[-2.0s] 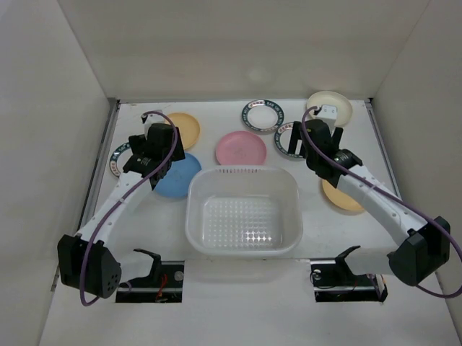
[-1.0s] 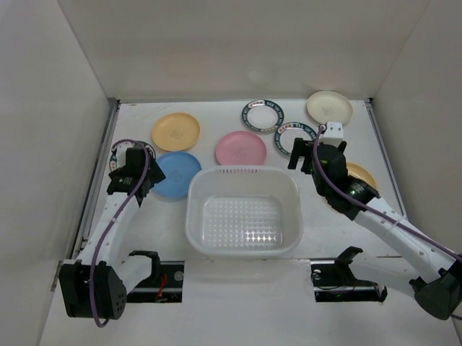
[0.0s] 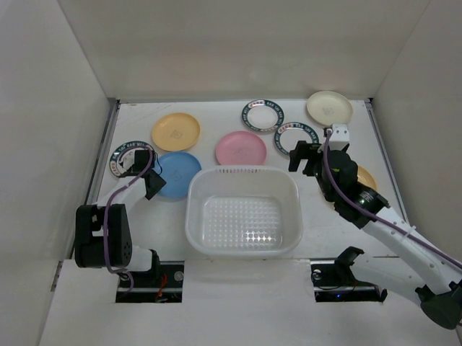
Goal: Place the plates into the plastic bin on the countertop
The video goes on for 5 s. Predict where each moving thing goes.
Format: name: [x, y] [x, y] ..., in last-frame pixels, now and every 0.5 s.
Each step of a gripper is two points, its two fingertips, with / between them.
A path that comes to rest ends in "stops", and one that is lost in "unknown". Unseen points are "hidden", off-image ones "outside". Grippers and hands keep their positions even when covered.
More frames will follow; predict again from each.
blue plate: [176, 174] [176, 174] [180, 155] [200, 145] [243, 214] [243, 221] stops
yellow plate: [349, 187] [349, 187] [349, 187] [349, 187] [349, 187] [349, 187] [349, 188] [350, 191] [351, 192] [327, 158] [268, 180]
robot's left gripper: [154, 191]/[159, 187] [156, 189]/[157, 188] [158, 170]/[159, 169] [170, 153]/[171, 153] [217, 202]/[218, 202] [217, 199]/[231, 204] [206, 176]/[233, 182] [176, 160]/[204, 160] [170, 160]/[199, 160] [154, 158]/[182, 152] [125, 167]/[151, 152]
robot's right gripper: [292, 150]/[319, 151] [294, 151]/[322, 152] [294, 153]/[321, 153] [313, 143]/[340, 149] [313, 142]/[340, 149] [328, 159]/[351, 170] [320, 178]/[337, 185] [321, 183]/[328, 185] [329, 179]/[329, 179] [305, 146]/[305, 146] [236, 189]/[236, 189]

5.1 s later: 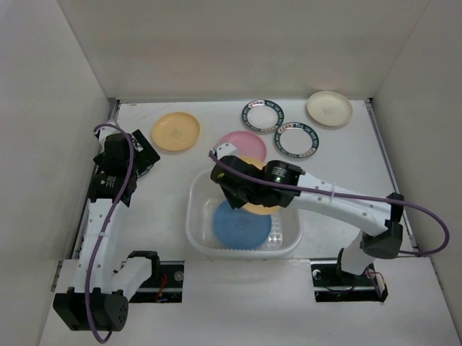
yellow plate: [258, 185] [247, 206] [243, 218] stops
green-rimmed white plate: [132, 160] [132, 160] [132, 160] [132, 160] [132, 160] [132, 159] [135, 154] [144, 145] [178, 140] [241, 190] [243, 218]
yellow plate: [175, 131] [175, 131] [175, 131] [175, 131] [175, 131] [175, 131] [176, 131] [179, 129] [184, 125] stops
robot's left gripper: [125, 167]/[150, 152] [122, 173]/[146, 155] [123, 177]/[147, 160] [123, 193]/[140, 174] [131, 196]/[135, 179] [129, 187]/[130, 173] [133, 171]/[133, 169] [143, 160]/[142, 159] [164, 147]/[164, 146] [223, 196]/[224, 196] [223, 217]/[227, 217]
robot's right gripper: [231, 195]/[231, 195] [222, 220]/[222, 220] [217, 226]/[227, 216] [223, 195]/[240, 181] [248, 185]/[267, 175] [258, 179]/[278, 172] [265, 178]/[285, 172] [284, 170]/[305, 171] [289, 164]/[309, 167] [311, 152]/[331, 160] [315, 156]/[334, 165]

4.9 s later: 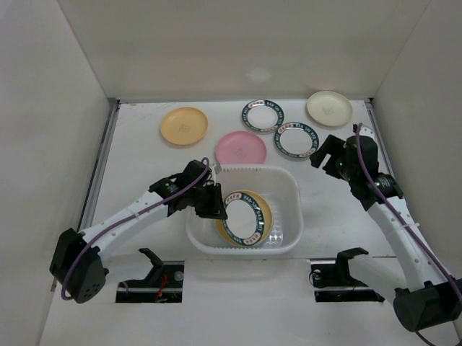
green-rimmed white plate: [296, 140] [296, 140] [296, 140] [296, 140] [297, 137] [292, 146] [260, 182] [255, 207] [253, 213] stops
robot's left gripper: [224, 217]/[227, 217] [216, 207]/[237, 210] [205, 190]/[231, 193] [184, 181]/[211, 181] [178, 181]/[206, 180] [175, 174]/[203, 172] [170, 165]/[197, 161] [167, 163]/[193, 158] [164, 163]/[191, 158] stops
robot's right gripper: [313, 156]/[332, 164] [320, 159]/[332, 174] [310, 155]/[316, 170] [307, 146]/[309, 159] [306, 151]/[306, 151] [320, 135]/[320, 135] [276, 183]/[276, 183] [277, 210]/[277, 210] [267, 208]/[278, 206] [283, 147]/[303, 150] [322, 127]/[329, 142]

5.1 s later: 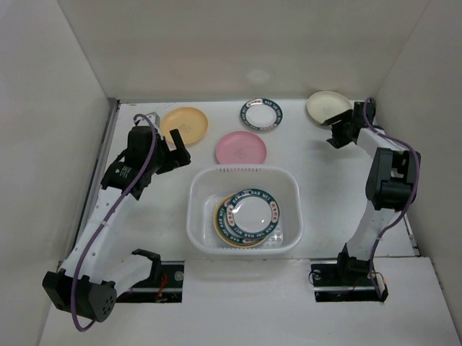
cream plate: [329, 109] [329, 109] [330, 108] [331, 108] [280, 117] [250, 170] [248, 208] [247, 215] stops
yellow plate: [184, 125] [184, 125] [184, 125] [184, 125] [184, 125] [184, 125] [184, 125] [184, 125] [184, 125] [184, 124] [191, 104]
robot's left gripper: [162, 162]/[189, 155] [155, 163]/[181, 153] [150, 165]/[176, 154] [151, 165]/[177, 154] [154, 161]/[179, 150] [156, 159]/[181, 148] [163, 165]/[187, 154] [171, 161]/[189, 148] [170, 155]/[177, 142] [175, 142]/[177, 138] [169, 132]/[169, 131]
robot's right gripper: [322, 125]/[328, 140] [327, 120]/[327, 134] [329, 120]/[328, 126] [329, 129]/[329, 130] [295, 118]/[295, 119] [270, 197]/[271, 197] [272, 213]/[277, 212] [268, 199]/[286, 196] [272, 194]/[291, 192] [281, 187]/[300, 187] [285, 186]/[303, 187]

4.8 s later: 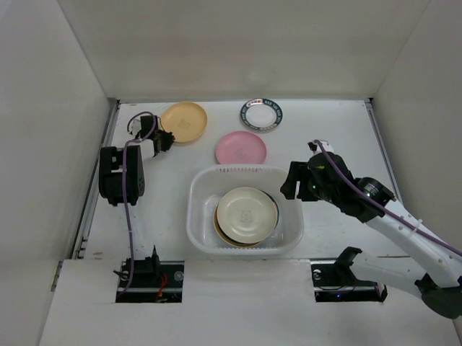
yellow plate: [183, 122] [200, 80] [255, 197] [251, 215] stops
pink plate: [240, 150] [240, 150] [240, 150] [240, 150] [240, 150] [240, 150] [240, 150] [238, 150] [232, 150] [199, 114] [239, 179]
robot's left gripper: [173, 139]/[173, 139] [181, 100]/[182, 99] [228, 193]/[229, 193] [223, 204]/[231, 206] [192, 139]/[215, 136] [198, 153]/[212, 143] [212, 154]/[225, 145] [215, 152]/[223, 149] [213, 153]/[213, 153] [160, 120]/[161, 119] [225, 181]/[226, 181]
robot's right gripper: [282, 188]/[301, 188] [301, 171]/[320, 175] [306, 162]/[325, 167] [302, 163]/[321, 167] [301, 163]/[320, 168] [302, 166]/[321, 171] [305, 166]/[324, 171] [306, 168]/[324, 173] [308, 171]/[326, 176] [303, 171]/[321, 176] [305, 146]/[320, 154]

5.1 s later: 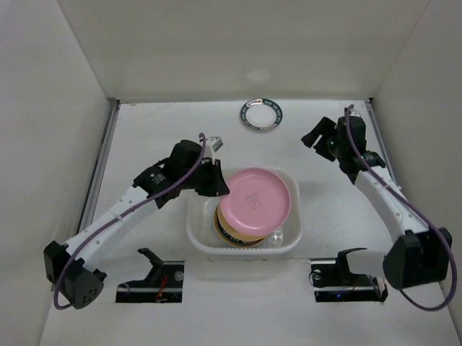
pink plate: [254, 201] [253, 210] [252, 214] [251, 214] stops
green-rimmed white plate: [261, 115] [261, 115] [261, 115] [261, 115] [260, 113] [258, 110] [252, 109] [237, 136] [254, 195] [253, 208] [248, 212]
robot's left gripper: [227, 190]/[229, 190] [228, 202]/[232, 203] [207, 185]/[234, 192] [133, 159]/[163, 149] [123, 168]/[152, 154] [115, 176]/[145, 161] [125, 180]/[152, 165] [135, 175]/[159, 159] [149, 166]/[173, 153] [153, 167]/[177, 154] [155, 168]/[179, 156]
robot's right gripper: [303, 138]/[317, 147] [282, 123]/[290, 134] [277, 123]/[283, 134] [276, 123]/[280, 134] [273, 120]/[275, 130] [269, 125]/[269, 125] [265, 111]/[265, 111] [255, 159]/[255, 159] [277, 200]/[277, 200] [269, 206]/[285, 205] [281, 176]/[307, 174]

